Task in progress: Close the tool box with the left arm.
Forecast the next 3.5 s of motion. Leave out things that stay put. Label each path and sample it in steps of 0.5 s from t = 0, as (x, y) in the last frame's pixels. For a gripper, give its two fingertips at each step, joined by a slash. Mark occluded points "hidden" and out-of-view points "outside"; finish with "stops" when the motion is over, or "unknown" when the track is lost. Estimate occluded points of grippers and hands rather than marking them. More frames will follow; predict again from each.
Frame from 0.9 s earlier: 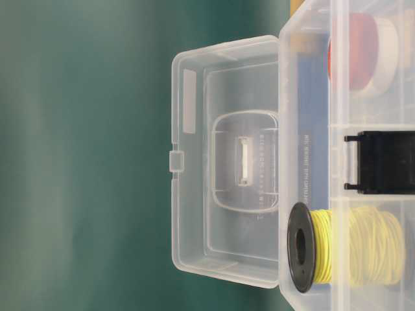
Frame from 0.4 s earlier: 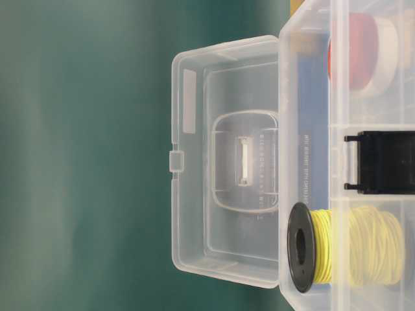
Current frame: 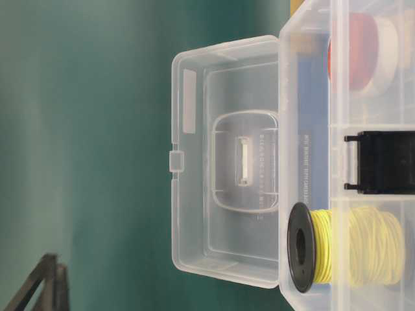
translucent plastic toolbox lid: (226, 162) (226, 162) (226, 162) (223, 162) (211, 162) (201, 162) (275, 156) (278, 155)
black robot gripper: (53, 255)/(63, 265) (125, 199)/(130, 202) (183, 183)/(187, 187) (188, 187)/(193, 192) (154, 193)/(161, 199) (140, 220)/(151, 227) (198, 296)/(207, 306) outside

